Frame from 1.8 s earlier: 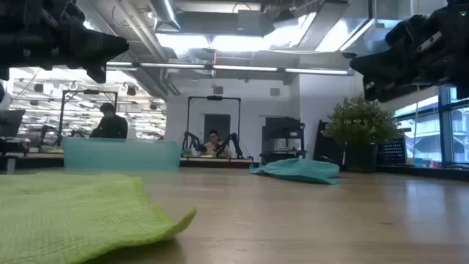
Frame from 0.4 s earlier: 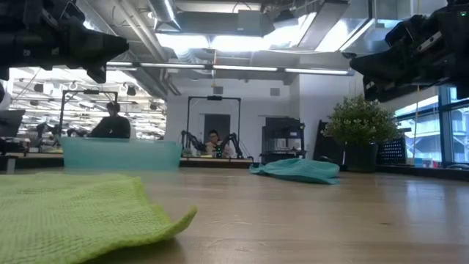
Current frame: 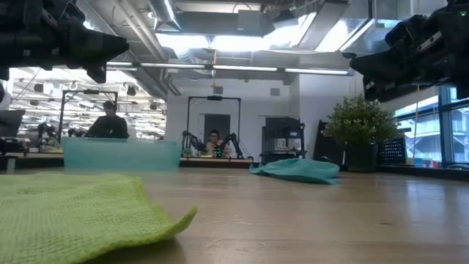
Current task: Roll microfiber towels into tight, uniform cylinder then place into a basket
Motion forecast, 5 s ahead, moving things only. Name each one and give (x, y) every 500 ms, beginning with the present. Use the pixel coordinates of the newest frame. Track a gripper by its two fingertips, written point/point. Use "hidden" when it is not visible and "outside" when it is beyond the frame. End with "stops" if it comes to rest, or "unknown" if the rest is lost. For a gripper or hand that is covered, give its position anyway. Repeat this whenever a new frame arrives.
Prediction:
green microfiber towel: (70, 209) (70, 209) (70, 209) (70, 209) (70, 209) (70, 209) (81, 205) (99, 199) stops
robot's left gripper: (128, 45)/(126, 42) (128, 45)/(126, 42) (128, 43)/(126, 39) (130, 30)/(130, 29) (98, 91)/(98, 91) (100, 148)/(100, 148) (121, 180)/(121, 180) (177, 155)/(177, 155) (108, 96)/(108, 96) (3, 55)/(4, 51) outside
robot's right gripper: (350, 63)/(350, 64) (342, 69)/(342, 70) (342, 70)/(341, 71) (340, 71)/(340, 72) (346, 30)/(345, 31) (351, 7)/(351, 7) (356, 3)/(356, 3) (353, 20)/(353, 21) (347, 39)/(346, 40) (332, 15)/(331, 16) (330, 1)/(329, 1)

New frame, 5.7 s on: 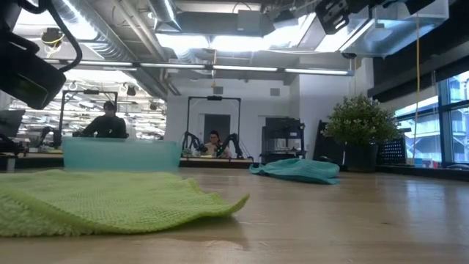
green microfiber towel: (99, 199) (99, 200) (100, 200) (100, 201) (101, 201) (103, 202) (103, 202) (100, 200) (97, 199) (96, 195) (98, 189)
robot's right gripper: outside outside outside outside outside outside outside (258, 66)/(257, 67) (163, 130)/(162, 131) (155, 175)/(155, 175) (164, 177)/(165, 177)

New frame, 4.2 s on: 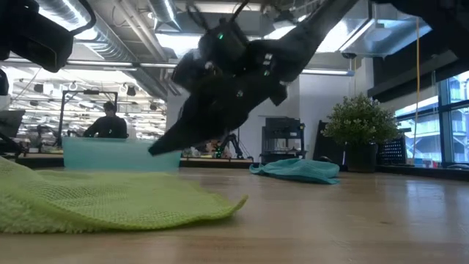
green microfiber towel: (95, 198) (97, 192) (99, 187) (105, 186) (105, 187) (105, 188) (105, 188) (105, 188) (105, 188) (104, 178) (101, 159)
robot's right gripper: (150, 153)/(150, 153) (159, 177)/(160, 177) (166, 177)/(167, 177) (172, 144)/(172, 144) (280, 123)/(279, 123) (279, 112)/(278, 112) (286, 110)/(266, 111) (275, 150)/(250, 150) (256, 211)/(237, 207) (250, 190)/(250, 190) (224, 99)/(223, 99)

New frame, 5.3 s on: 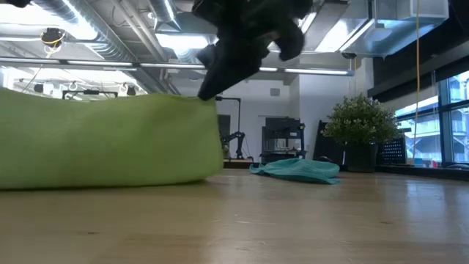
green microfiber towel: (99, 143) (95, 153) (94, 151) (94, 157) (96, 164) (98, 172) (99, 174) (96, 175) (91, 177) stops
robot's left gripper: outside outside outside outside outside outside outside (2, 175)/(9, 171) outside outside (11, 141)/(17, 138)
robot's right gripper: (200, 97)/(200, 97) (182, 116)/(182, 116) (178, 118)/(178, 118) (170, 125)/(170, 125) (170, 128)/(170, 127) (164, 120)/(165, 123) (185, 159)/(186, 161) (192, 161)/(195, 159) (182, 170)/(182, 171) (182, 166)/(185, 166) (176, 131)/(169, 136)

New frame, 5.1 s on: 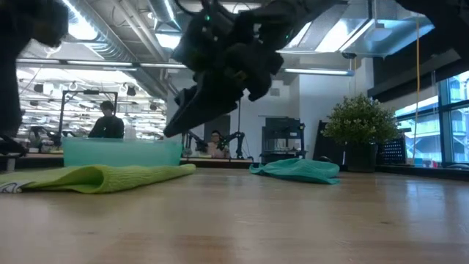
green microfiber towel: (89, 178) (89, 178) (88, 178) (88, 173) (86, 144) (123, 156) (153, 158) (163, 157) (165, 159) stops
robot's left gripper: (4, 125)/(9, 122) outside outside outside outside outside stops
robot's right gripper: (173, 127)/(164, 132) (132, 151)/(118, 142) (118, 196)/(105, 182) (119, 170)/(119, 170) (114, 97)/(114, 97) (153, 128)/(153, 128) (171, 139)/(171, 139) (175, 125)/(175, 125) (172, 130)/(172, 130) (168, 127)/(168, 127) (175, 135)/(176, 135)

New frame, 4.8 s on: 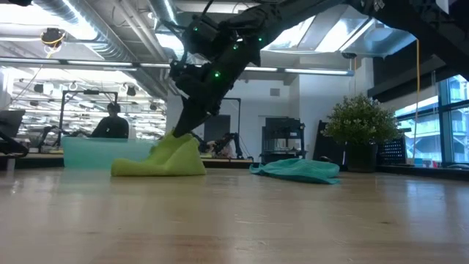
green microfiber towel: (165, 160) (164, 163) (163, 166) (157, 169) (136, 173) (115, 176) (112, 174) (121, 168) stops
robot's left gripper: outside outside outside outside outside outside (25, 72)/(22, 65) (61, 82)/(54, 76) (96, 105)/(93, 100) (75, 138)/(68, 137) (79, 143)/(72, 142)
robot's right gripper: (174, 135)/(175, 135) (177, 126)/(181, 125) (175, 144)/(177, 145) (196, 179)/(196, 181) (190, 190)/(186, 191) (182, 194)/(180, 192) (186, 180)/(186, 180) (186, 165)/(186, 166) stops

